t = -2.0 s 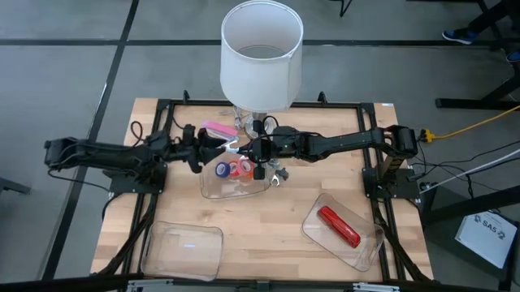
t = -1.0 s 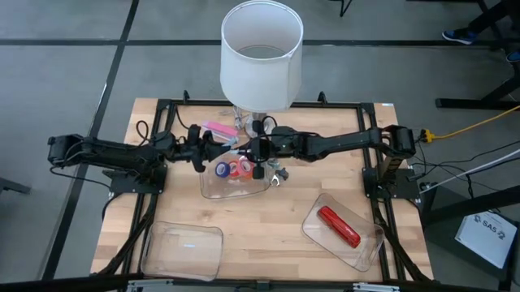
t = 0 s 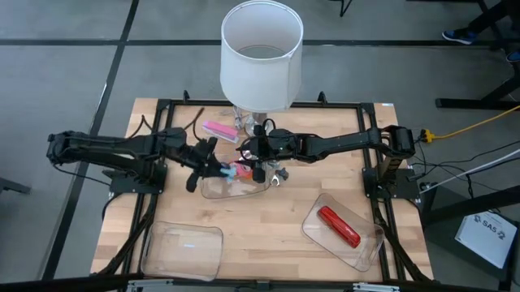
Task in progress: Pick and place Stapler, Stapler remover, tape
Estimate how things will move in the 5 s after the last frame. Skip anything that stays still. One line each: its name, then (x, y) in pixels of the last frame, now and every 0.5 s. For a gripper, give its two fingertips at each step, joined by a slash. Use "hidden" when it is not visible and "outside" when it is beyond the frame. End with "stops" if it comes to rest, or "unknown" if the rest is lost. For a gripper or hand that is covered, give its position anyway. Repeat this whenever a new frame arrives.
light blue staple remover: (229, 171) (213, 206) (201, 235) (195, 239) stops
robot's left gripper: (228, 173)/(228, 175) (213, 205)/(211, 207) (200, 235)/(199, 236) (190, 245)/(189, 247) (189, 240)/(188, 243) (189, 240)/(187, 244) (195, 233)/(193, 238) (208, 196)/(206, 202) (206, 180)/(205, 186) (207, 175)/(207, 180) (207, 175)/(207, 180)
robot's right gripper: (236, 161)/(236, 150) (236, 162)/(237, 151) (236, 167)/(237, 157) (235, 179)/(236, 167) (235, 183)/(236, 171) (235, 183)/(236, 171) (237, 188)/(237, 177) (254, 187)/(253, 177) (281, 181)/(282, 171) (286, 179)/(289, 170) (285, 175)/(288, 166)

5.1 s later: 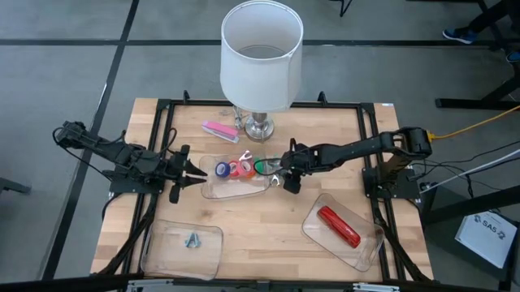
dark grey staple remover: (282, 174) (282, 174) (280, 174) (276, 169) (272, 163) (266, 158) stops
robot's left gripper: (207, 175)/(207, 180) (207, 176)/(207, 180) (207, 176)/(207, 180) (207, 176)/(207, 180) (209, 174)/(209, 178) (220, 169)/(220, 176) (235, 153)/(238, 165) (254, 150)/(256, 162) (261, 153)/(262, 163) (262, 156)/(262, 158) (262, 155)/(262, 158)
robot's right gripper: (285, 175)/(288, 166) (283, 174)/(284, 170) (282, 174)/(282, 174) (282, 173)/(282, 172) (282, 162)/(282, 162) (270, 159)/(270, 158) (267, 161)/(267, 161) (267, 161)/(267, 161) (266, 160)/(266, 160) (266, 160)/(266, 160) (266, 164)/(265, 156)

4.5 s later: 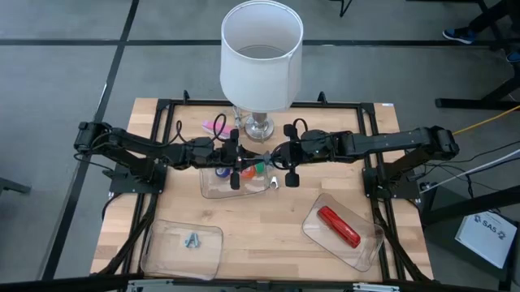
dark grey staple remover: (263, 158) (263, 158) (259, 162) (244, 180) (229, 198) (213, 216) (197, 231) (188, 239) (186, 241) stops
robot's left gripper: (262, 156)/(262, 158) (262, 155)/(262, 158) (262, 157)/(262, 159) (248, 158)/(248, 161) (226, 188)/(225, 191) (210, 215)/(208, 217) (190, 225)/(189, 228) (183, 237)/(182, 239) (179, 240)/(179, 244) (177, 241)/(177, 245) (183, 248)/(182, 251)
robot's right gripper: (266, 160)/(266, 160) (266, 164)/(265, 156) (266, 167)/(266, 151) (272, 171)/(273, 155) stops

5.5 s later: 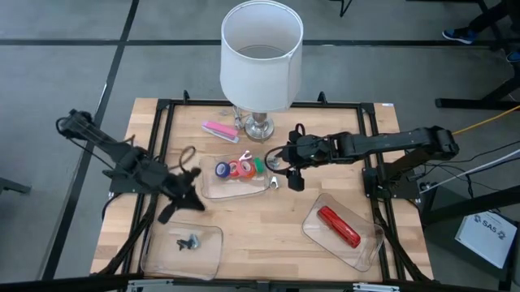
light blue staple remover: (275, 163) hidden hidden hidden hidden (273, 164) (271, 163) (268, 163) (264, 168) (261, 176) (262, 178)
robot's left gripper: (205, 209)/(204, 210) (215, 189)/(214, 191) (217, 191)/(216, 193) (217, 191)/(216, 193) (217, 190)/(217, 191) (217, 188)/(217, 190) (219, 183)/(219, 185) (230, 179)/(230, 188) (247, 176)/(247, 187) (257, 174)/(257, 184) (261, 174)/(261, 180)
robot's right gripper: (275, 172)/(275, 157) (275, 178)/(274, 164) (276, 173)/(276, 160) (275, 171)/(276, 163) (275, 168)/(276, 163) (278, 165)/(278, 165) (282, 165)/(282, 165) (282, 162)/(282, 162) (269, 173)/(269, 172) (265, 176)/(265, 176) (265, 178)/(265, 178)

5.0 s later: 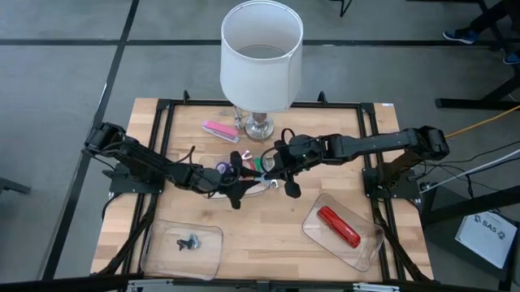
light blue staple remover: (262, 178) (262, 179) (245, 184) (214, 209) (192, 229) (182, 239) stops
robot's left gripper: (261, 174)/(261, 180) (260, 175)/(260, 177) (244, 181)/(244, 183) (213, 203)/(212, 206) (185, 229)/(184, 231) (177, 239)/(176, 241) (176, 238)/(174, 241) (180, 235)/(178, 241) (182, 233)/(178, 239) (201, 204)/(198, 211) (212, 181)/(210, 187)
robot's right gripper: (265, 178)/(265, 178) (265, 179)/(264, 176) (260, 182)/(258, 173) (259, 185)/(256, 176) (256, 191)/(254, 182) (254, 205)/(251, 196) (252, 212)/(249, 203) (254, 215)/(250, 207) (259, 212)/(257, 203) (272, 201)/(272, 192) (280, 179)/(282, 171)

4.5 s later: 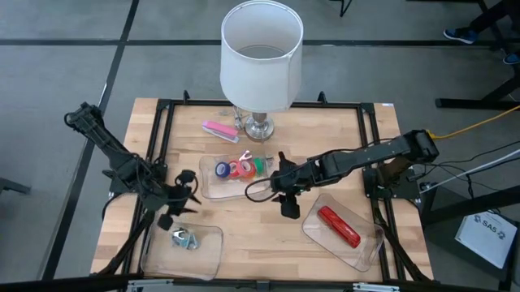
white staple remover: (271, 161) hidden hidden hidden hidden hidden hidden hidden hidden hidden (246, 162)
clear plastic tray: (234, 176) (229, 175) (224, 175) (201, 173) stops
blue tape roll: (223, 170) (218, 169) (214, 168) hidden hidden hidden hidden hidden hidden hidden (193, 165)
pink-red tape roll: (234, 169) (230, 168) (226, 168) (205, 166) (204, 166) (204, 166) (204, 166) (204, 166) (204, 166) (204, 166) hidden
orange tape roll: (246, 168) (241, 169) (237, 170) (215, 169) stops
green tape roll: (258, 165) (253, 165) (249, 165) (227, 167) stops
robot's left gripper: (201, 204)/(198, 211) (212, 181)/(210, 187) (213, 169)/(212, 175) (214, 167)/(214, 173) (216, 167)/(216, 172) (216, 165)/(216, 170) (216, 165)/(216, 170) (216, 165)/(216, 170) (216, 165)/(216, 170) (217, 165)/(217, 171) (223, 165)/(222, 174)
robot's right gripper: (272, 201)/(272, 192) (280, 179)/(282, 171) (263, 174)/(265, 167) (237, 170)/(238, 162) (252, 170)/(253, 163) (261, 169)/(263, 162) (264, 166)/(265, 159) (265, 168)/(267, 161) (267, 165)/(267, 164) (263, 167)/(263, 167) (255, 164)/(255, 164)

